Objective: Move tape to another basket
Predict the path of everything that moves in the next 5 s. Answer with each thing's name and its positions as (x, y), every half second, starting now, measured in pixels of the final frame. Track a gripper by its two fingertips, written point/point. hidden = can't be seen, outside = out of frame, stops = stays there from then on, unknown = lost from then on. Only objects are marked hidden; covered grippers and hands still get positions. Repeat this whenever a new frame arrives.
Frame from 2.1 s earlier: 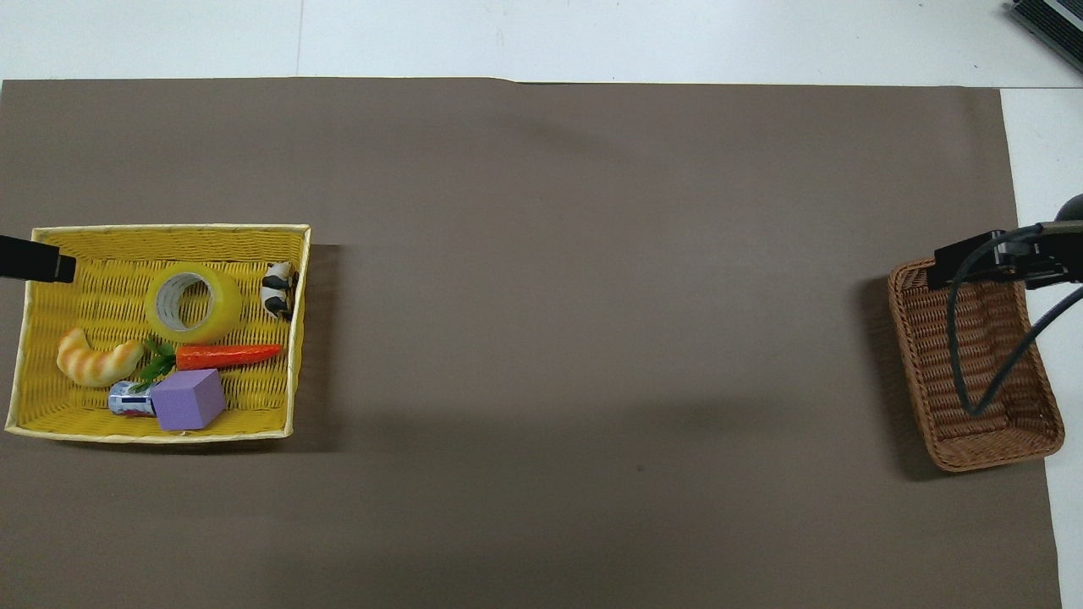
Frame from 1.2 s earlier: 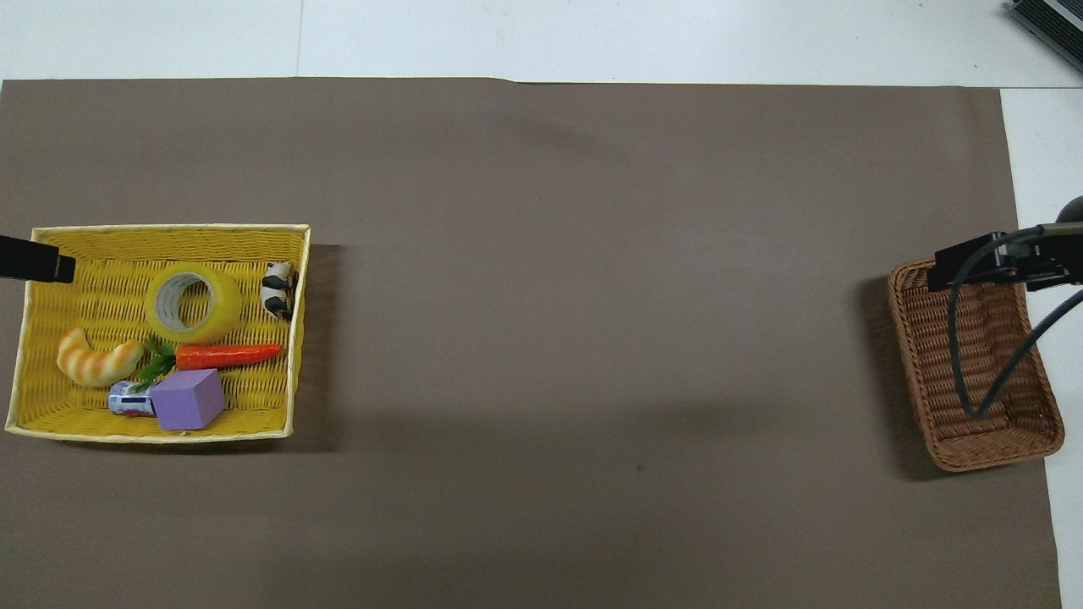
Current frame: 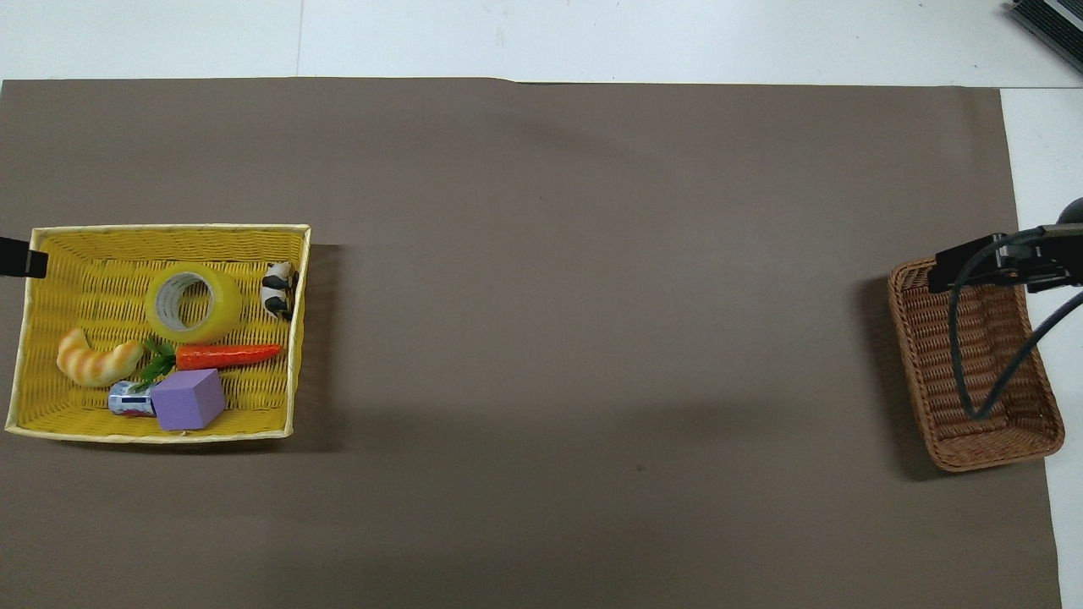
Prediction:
yellow tape roll: (193, 303) (193, 303) (193, 303) (193, 303) (193, 303) (195, 303) (198, 298) (197, 276) (242, 253) (351, 248) (440, 249)
robot's left gripper: (33, 264)/outside (59, 257)/outside (104, 262)/(27, 253) (142, 262)/(73, 256) (169, 278)/(107, 276) (187, 297)/(132, 296) (170, 298)/(157, 297) (159, 268)/(145, 267) (201, 249)/(186, 249) (323, 249)/(309, 252) (414, 256)/(400, 260)
robot's right gripper: (1029, 280)/(936, 281) (1030, 280)/(937, 281) (1030, 280)/(937, 281) (1030, 280)/(938, 281) (1030, 280)/(938, 281) (1030, 281)/(937, 281) (1026, 287)/(934, 288) (1021, 299)/(930, 300) (957, 304)/(878, 303) (853, 316)/(791, 312) (746, 304)/(695, 298)

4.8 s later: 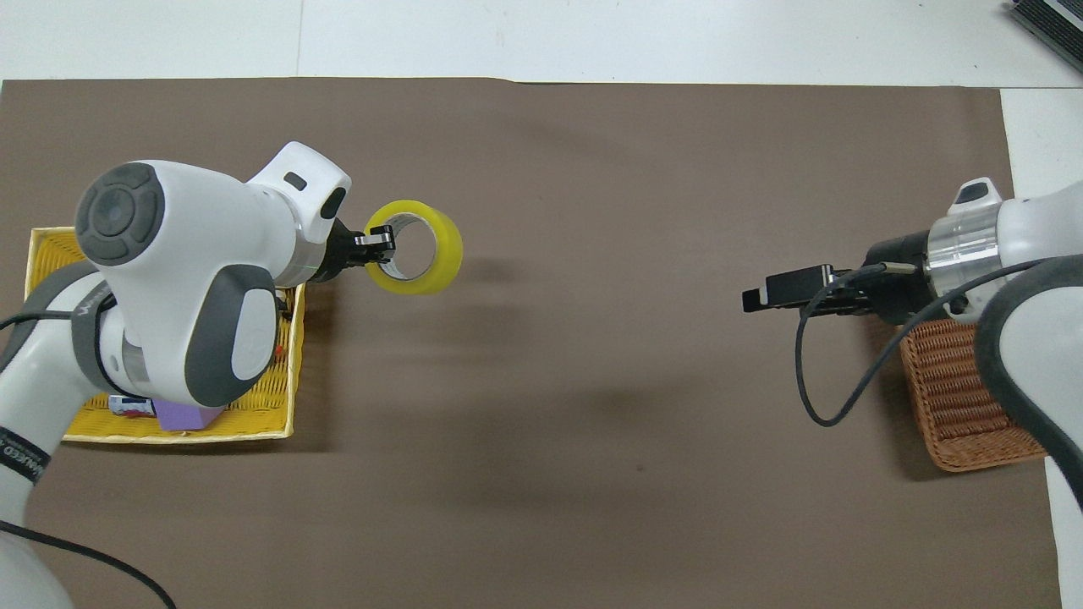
yellow tape roll: (413, 247) (492, 257) (555, 283) (570, 295) (574, 298) (575, 298) (574, 299) (569, 285) (580, 271) (632, 261) (745, 277)
robot's left gripper: (387, 252)/(372, 255) (467, 262)/(453, 267) (527, 290)/(513, 295) (546, 304)/(531, 308) (548, 303)/(534, 308) (549, 304)/(534, 309) (557, 302)/(528, 312) (566, 290)/(502, 313) (508, 257)/(444, 279) (370, 232)/(299, 239) (184, 201)/(95, 189)
robot's right gripper: (793, 307)/(741, 301) (662, 320)/(607, 316) (608, 313)/(560, 296) (617, 296)/(573, 275) (608, 275)/(575, 256) (605, 274)/(575, 258) (602, 278)/(574, 263) (596, 284)/(570, 270) (614, 277)/(588, 264) (662, 263)/(636, 252) (774, 265)/(744, 256)

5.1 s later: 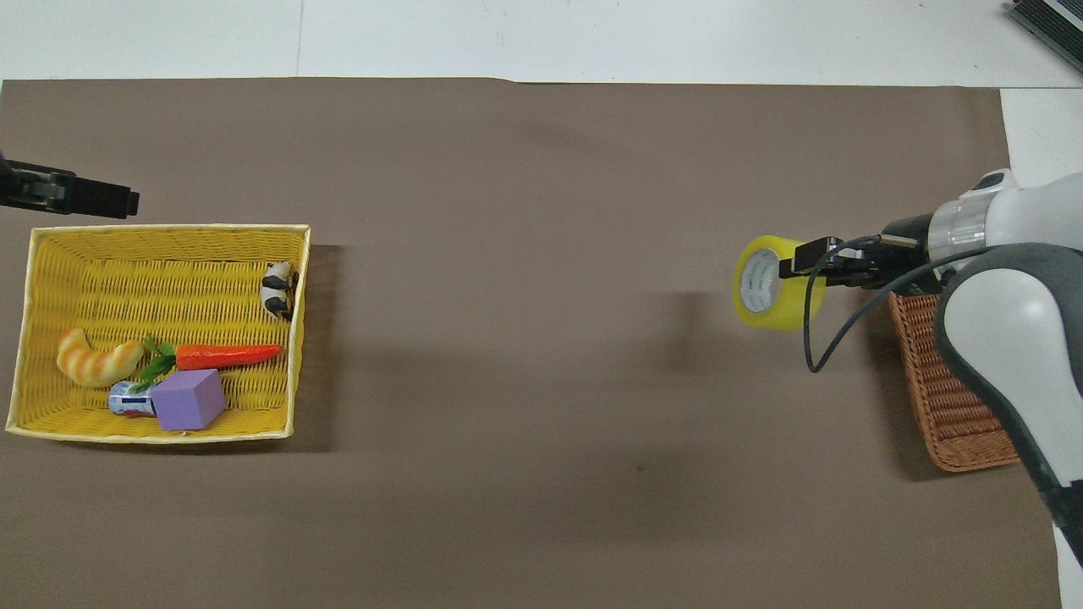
yellow tape roll: (778, 283) (899, 310) (983, 355) (970, 379) (976, 393) stops
robot's left gripper: (130, 201)/(37, 185) (81, 236)/outside (59, 262)/outside (59, 262)/outside stops
robot's right gripper: (811, 276)/(780, 268) (929, 298)/(889, 294) (1033, 346)/(990, 342) (1005, 370)/(967, 367) (1050, 328)/(977, 325) (1035, 280)/(955, 278) (1026, 261)/(937, 257) (1045, 292)/(948, 289) (1052, 299)/(953, 297) stops

